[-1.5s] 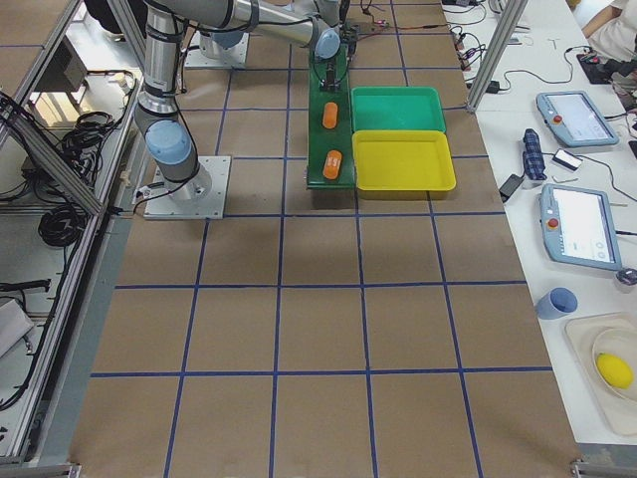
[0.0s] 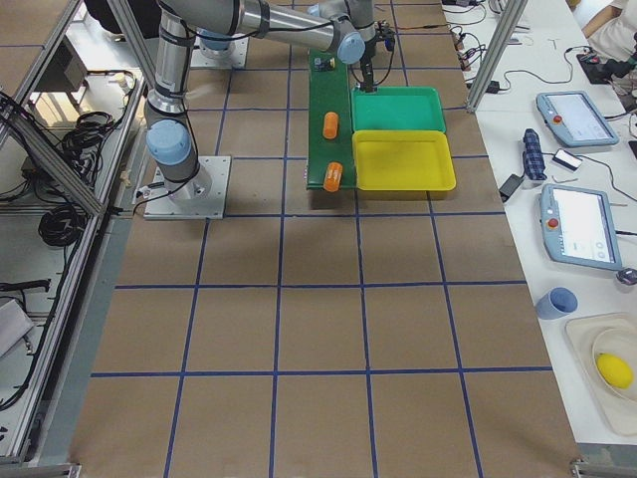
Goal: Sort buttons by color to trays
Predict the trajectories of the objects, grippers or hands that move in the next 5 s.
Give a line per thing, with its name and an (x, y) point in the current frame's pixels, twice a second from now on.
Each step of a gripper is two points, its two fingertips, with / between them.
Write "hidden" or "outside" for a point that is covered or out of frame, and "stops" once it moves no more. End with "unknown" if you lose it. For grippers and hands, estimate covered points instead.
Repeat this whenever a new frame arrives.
orange cylinder with white print: (332, 176) (324, 193) (315, 209) (311, 218) stops
plain orange cylinder: (330, 125) (330, 129) (330, 132) (330, 135) (331, 139) (331, 143) (331, 146) (331, 150) (331, 154) (331, 158) (332, 162)
green push button: (366, 88) (368, 102) (370, 116) (370, 123) stops
yellow push button: (324, 64) (324, 67) (324, 69) (324, 72) (325, 75) (325, 77) (325, 80) (327, 83) (328, 87) (329, 90) (355, 97)
robot's left gripper: (340, 13)/(340, 17) (331, 28)/(332, 32) (328, 33)/(328, 38) (335, 20)/(336, 29) outside/(354, 5) (355, 2)/(362, 11) (352, 15)/(362, 23) (346, 23)/(356, 32) (348, 25)/(352, 28) (352, 12)/(355, 15) (340, 9)/(342, 12)
robot's right gripper: (366, 82)/(368, 88) (379, 90)/(382, 97) (379, 84)/(384, 99) (378, 81)/(384, 96) (365, 68)/(370, 83) (344, 50)/(345, 65) (325, 66)/(326, 78) (319, 78)/(320, 90) (321, 80)/(323, 92) (323, 87)/(323, 94) (344, 90)/(347, 97)

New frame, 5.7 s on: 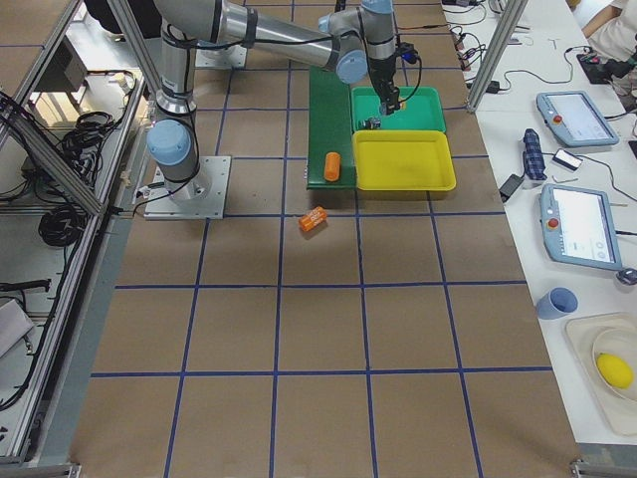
plain orange cylinder: (332, 166) (332, 170) (332, 174) (330, 187) (326, 205) stops
yellow push button: (392, 107) (395, 128) (399, 149) (400, 159) stops
green push button: hidden hidden hidden hidden (331, 73) (331, 76) (331, 79) (337, 78) (345, 76) (354, 76) (371, 81)
robot's left gripper: (332, 26)/(332, 30) (334, 30)/(334, 33) (338, 20)/(338, 29) outside outside outside outside outside stops
robot's right gripper: (387, 106)/(393, 112) (402, 133)/(408, 139) (395, 123)/(408, 136) (374, 90)/(384, 104) (350, 65)/(355, 79) (335, 59)/(337, 74) (334, 64)/(336, 79) (330, 76)/(333, 89) (340, 82)/(341, 89) (356, 73)/(357, 79) (372, 79)/(374, 86)

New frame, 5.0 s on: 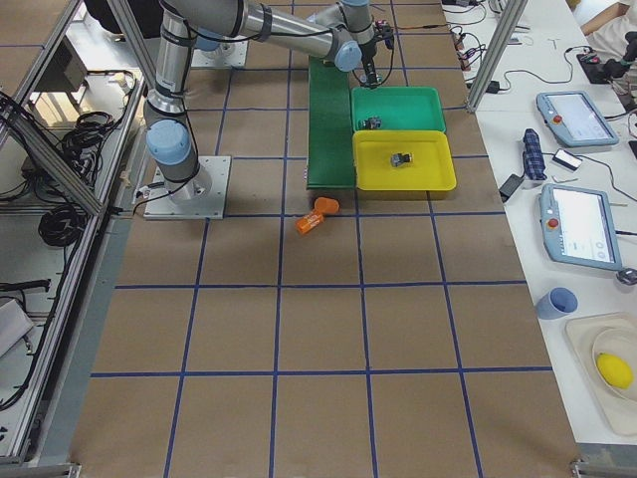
green push button: (370, 81) (377, 94) (383, 107) stops
yellow push button: (332, 61) (332, 63) (332, 66) (333, 68) (333, 70) (333, 73) (333, 75) (334, 78) (335, 81) (342, 80) (357, 84)
robot's right gripper: (371, 78)/(373, 85) (381, 87)/(384, 94) (372, 74)/(377, 90) (342, 57)/(344, 73) (327, 55)/(326, 70) (325, 57)/(323, 72) (338, 61)/(339, 75) (341, 70)/(343, 83) (341, 78)/(342, 84) (348, 73)/(349, 78) (367, 78)/(370, 83)

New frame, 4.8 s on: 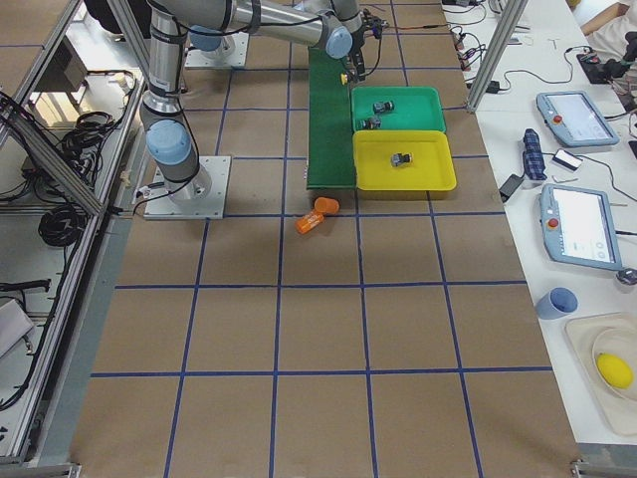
yellow push button: (351, 78) (369, 97) (387, 116) (400, 132) (398, 139) (397, 146) (396, 151) stops
robot's right gripper: (360, 73)/(362, 78) (382, 94)/(386, 99) (397, 116)/(402, 121) (405, 125)/(410, 129) (402, 126)/(410, 132) (398, 118)/(413, 129) (389, 97)/(404, 108) (367, 75)/(381, 88) (355, 64)/(367, 78) (345, 57)/(353, 73) (331, 52)/(337, 70)

